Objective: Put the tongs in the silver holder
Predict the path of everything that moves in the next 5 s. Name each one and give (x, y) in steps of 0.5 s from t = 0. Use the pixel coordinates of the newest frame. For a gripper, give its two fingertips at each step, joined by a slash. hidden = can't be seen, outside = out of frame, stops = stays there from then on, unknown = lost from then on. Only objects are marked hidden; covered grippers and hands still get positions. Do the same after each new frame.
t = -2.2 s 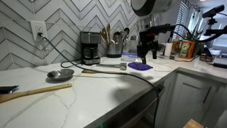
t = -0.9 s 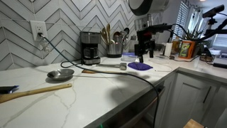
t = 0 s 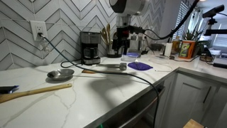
gripper: (125, 55)/(117, 57) (123, 55)/(115, 57) (121, 55)/(114, 57) (115, 57)/(109, 60) (112, 61)/(106, 64) (109, 64)/(106, 66) (108, 65)/(106, 66) (110, 64)/(108, 65) (109, 64)/(108, 66) (108, 65)/(107, 66) (107, 67)/(107, 67)

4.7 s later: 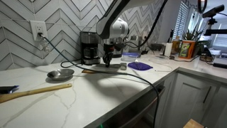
silver metal tongs: (114, 66) (114, 66) (116, 62) (125, 56) (129, 48) (129, 42) (129, 37) (124, 31) (121, 28) (118, 30) (115, 33)
gripper: (108, 66)/(107, 67) (107, 67)/(107, 67) (109, 63)/(109, 63) (118, 55)/(117, 55) (123, 46)/(123, 47) (124, 40)/(124, 40) (124, 38)/(124, 38) (120, 28)/(120, 28) (118, 25)/(118, 25) (116, 26)/(116, 26) (112, 29)/(112, 29)

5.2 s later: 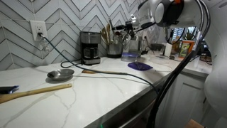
silver metal tongs: (114, 34) (114, 36) (115, 38) (115, 40) (115, 43) (114, 48) stops
gripper: (112, 30)/(112, 30) (113, 32)/(113, 32) (113, 34)/(113, 34) (113, 36)/(113, 36) (114, 38)/(114, 38) (113, 37)/(113, 37) (113, 33)/(112, 33) (113, 29)/(111, 28) (117, 29)/(114, 28) (124, 30)/(120, 30) (124, 30)/(121, 30)

